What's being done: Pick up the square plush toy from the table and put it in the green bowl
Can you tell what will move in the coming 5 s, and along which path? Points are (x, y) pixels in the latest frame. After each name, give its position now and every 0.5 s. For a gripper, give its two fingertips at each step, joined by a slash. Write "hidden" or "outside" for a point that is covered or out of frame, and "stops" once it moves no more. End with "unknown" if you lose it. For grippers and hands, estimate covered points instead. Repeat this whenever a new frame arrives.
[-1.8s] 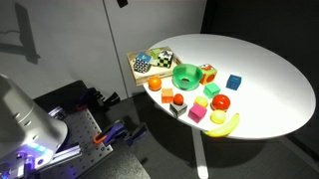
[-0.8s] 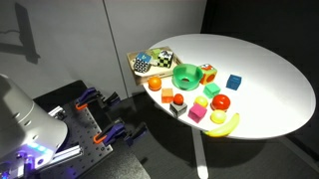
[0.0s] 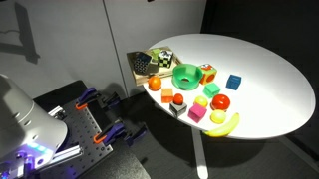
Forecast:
gripper: (150, 2)/outside (164, 9)/(147, 4) (169, 12)/(151, 7) (169, 12)/(151, 7) (175, 8)/(156, 3) (185, 6)/(167, 1) (196, 14)/(179, 9) (207, 27)/(190, 21) (212, 39)/(196, 32) (212, 42)/(197, 35) (212, 42)/(197, 35)

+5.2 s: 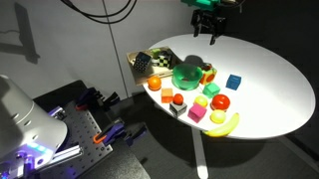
gripper: (211, 45)/(196, 38) (209, 54)/(195, 46) (211, 59)/(198, 51) (212, 64)/(199, 56) (210, 67)/(198, 61) (212, 69)/(200, 63) (213, 70)/(200, 65) (212, 71)/(199, 66) (211, 73)/(199, 67) (211, 75)/(200, 69) (209, 73)/(204, 70)

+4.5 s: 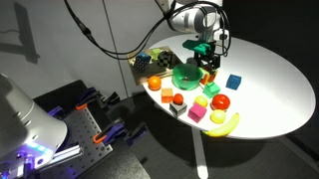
colorful square plush toy: (208, 75) (209, 75) (209, 68) (209, 62) (205, 60) (198, 64) (192, 69) (189, 72) stops
gripper: (211, 75)/(199, 69) (209, 73)/(203, 70) (211, 69)/(207, 67) (211, 59)/(207, 58) (206, 55)/(202, 54) (195, 63)/(191, 62) (193, 70)/(182, 65) (193, 63)/(178, 57) (185, 54)/(170, 46) (178, 45)/(164, 38) (171, 39)/(156, 32)

